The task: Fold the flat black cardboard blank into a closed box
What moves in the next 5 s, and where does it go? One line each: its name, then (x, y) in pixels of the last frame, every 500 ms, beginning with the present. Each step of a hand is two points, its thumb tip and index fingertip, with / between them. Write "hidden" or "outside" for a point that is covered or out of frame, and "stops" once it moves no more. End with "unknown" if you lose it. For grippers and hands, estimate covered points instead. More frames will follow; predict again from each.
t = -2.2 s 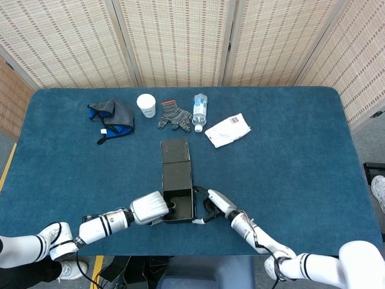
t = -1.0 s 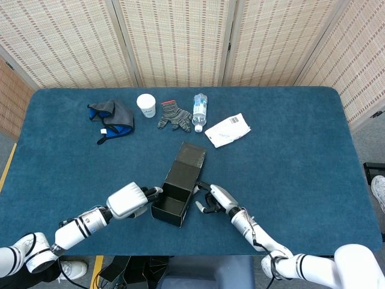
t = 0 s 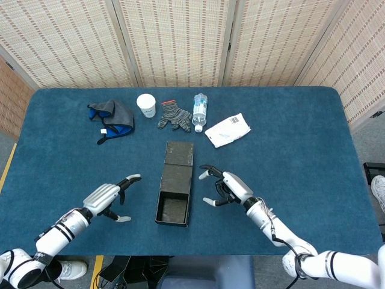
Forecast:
black cardboard box: (176, 185) (176, 185) (176, 185) (178, 185) (179, 184) (167, 170) (172, 170) (172, 171) (170, 179) (166, 190) (164, 194)
left robot hand: (131, 219)/(140, 176) (142, 223)/(151, 182) (154, 227)/(161, 187) (163, 227)/(164, 187) (164, 225)/(164, 189) (156, 213)/(152, 177) (160, 213)/(156, 177) stops
right robot hand: (203, 199)/(199, 178) (209, 194)/(206, 172) (215, 188)/(212, 166) (220, 186)/(218, 164) (223, 183)/(221, 162) (215, 185)/(213, 166) (191, 179)/(196, 157) (178, 177)/(186, 151) (178, 186)/(174, 152) (178, 203)/(163, 163) (171, 210)/(155, 172)

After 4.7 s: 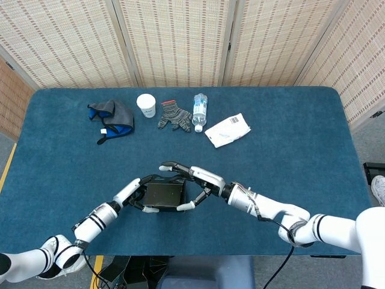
black cardboard box: (165, 194) (164, 195) (164, 196) (164, 200) (163, 201) (162, 202) (162, 201) (162, 200) (163, 198) (164, 194) (164, 191)
left robot hand: (159, 211)/(158, 176) (158, 211)/(158, 177) (153, 211)/(157, 176) (152, 211)/(157, 173) (150, 210)/(155, 171) (148, 210)/(153, 172) (145, 210)/(146, 170) (139, 208)/(138, 167) (134, 207)/(133, 167) (133, 208)/(131, 168) (131, 208)/(129, 167)
right robot hand: (177, 208)/(159, 168) (171, 210)/(155, 172) (171, 209)/(157, 174) (169, 210)/(159, 178) (169, 212)/(160, 180) (169, 214)/(156, 182) (168, 213)/(154, 183) (169, 213)/(153, 185) (170, 213)/(154, 188) (170, 209)/(156, 190) (171, 205)/(158, 186)

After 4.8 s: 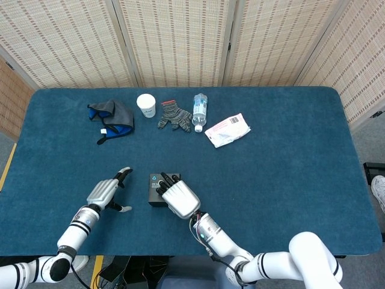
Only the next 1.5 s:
left robot hand: (132, 208)/(130, 168) (129, 207)/(126, 166) (115, 200)/(107, 157) (87, 199)/(70, 155)
right robot hand: (169, 206)/(156, 190) (174, 202)/(162, 177) (216, 190)/(208, 160) (279, 188)/(278, 160)

